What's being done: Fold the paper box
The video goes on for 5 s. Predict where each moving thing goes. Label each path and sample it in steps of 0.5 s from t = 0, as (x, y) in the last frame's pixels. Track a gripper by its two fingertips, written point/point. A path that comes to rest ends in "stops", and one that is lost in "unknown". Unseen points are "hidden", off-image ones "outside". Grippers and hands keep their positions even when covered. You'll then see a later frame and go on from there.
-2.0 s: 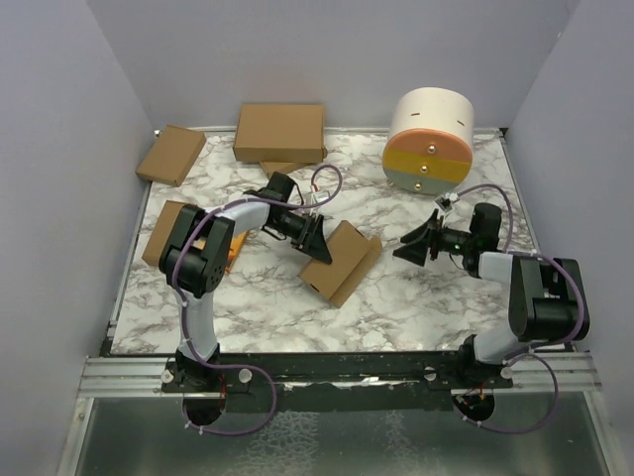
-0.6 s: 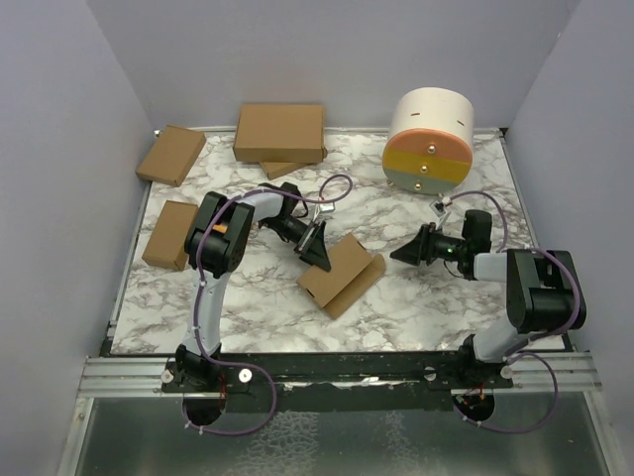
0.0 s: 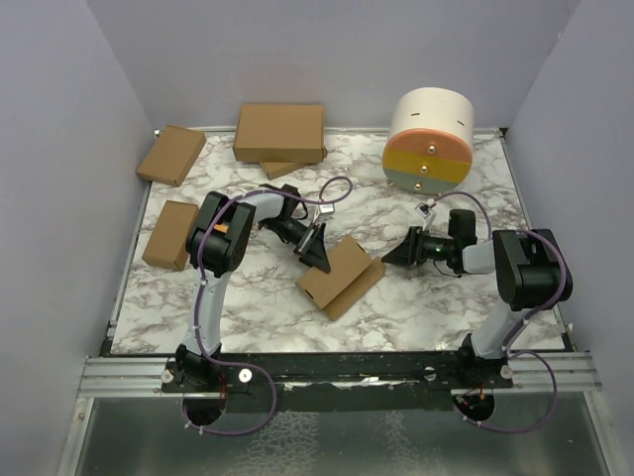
robot's right gripper: (383, 258)/(388, 257) (381, 260)/(383, 260) (380, 262)/(381, 262) (378, 258)/(378, 258) (381, 236)/(386, 230) (383, 261)/(387, 259) (381, 267)/(384, 266) (381, 267)/(381, 267) (376, 266)/(376, 265) stops

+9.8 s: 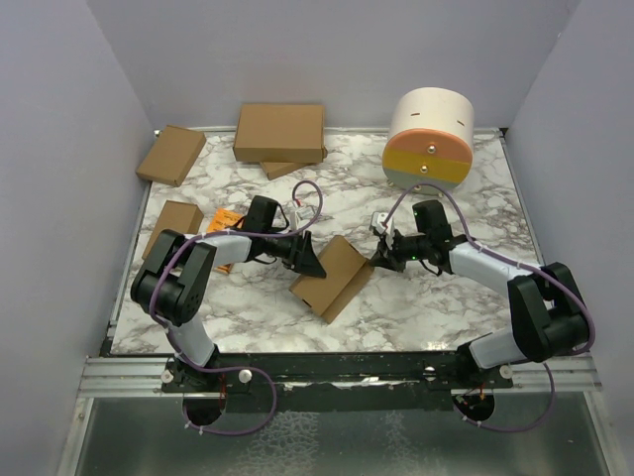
brown paper box: (332, 278) (332, 276) (330, 275) (330, 275) (330, 274) (329, 273) (328, 272) (326, 267) (330, 262) (337, 264) (329, 256)
robot's left gripper: (320, 270)/(325, 273) (319, 269)/(324, 272) (318, 267)/(323, 270) (318, 268)/(322, 271) (319, 268)/(324, 271) (318, 268)/(323, 270) (316, 265)/(323, 267) (316, 261)/(326, 265) (322, 255)/(335, 263) (330, 258)/(345, 268) (330, 258)/(344, 268)
robot's right gripper: (370, 263)/(370, 262) (369, 262)/(370, 261) (367, 262)/(367, 260) (366, 262)/(366, 260) (364, 259)/(364, 258) (360, 261)/(362, 255) (373, 255)/(378, 241) (383, 246)/(389, 232) (385, 245)/(391, 231) (390, 240)/(397, 227) (396, 237)/(402, 224)

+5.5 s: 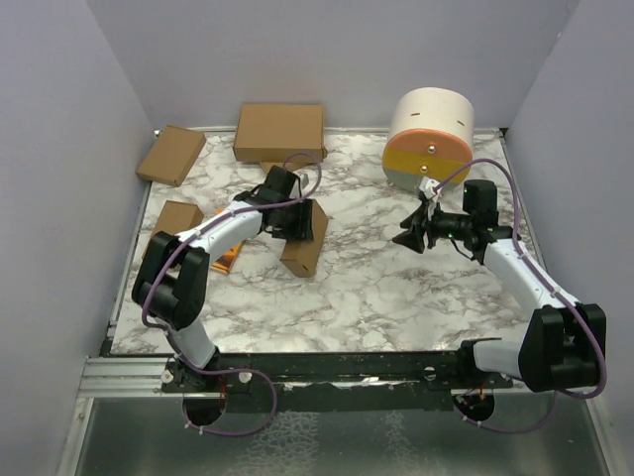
brown paper box: (304, 238) (275, 226) (286, 236) (297, 239) (297, 239) (330, 233) stops
robot's left gripper: (297, 238)/(312, 239) (262, 221)/(279, 226) (272, 227)/(299, 240) (297, 222)/(322, 228) (263, 250)/(264, 249) (325, 255)/(326, 255) (260, 176)/(292, 177) (227, 108)/(268, 116) (232, 117)/(272, 125) (234, 118)/(275, 127) (242, 119)/(281, 128)
robot's right gripper: (394, 238)/(400, 225) (394, 238)/(400, 225) (395, 238)/(401, 224) (395, 238)/(401, 225) (393, 242)/(394, 241) (394, 238)/(397, 232) (409, 183)/(432, 149) (443, 106)/(486, 72) (449, 104)/(493, 81) (448, 105)/(492, 83) (449, 110)/(492, 88)

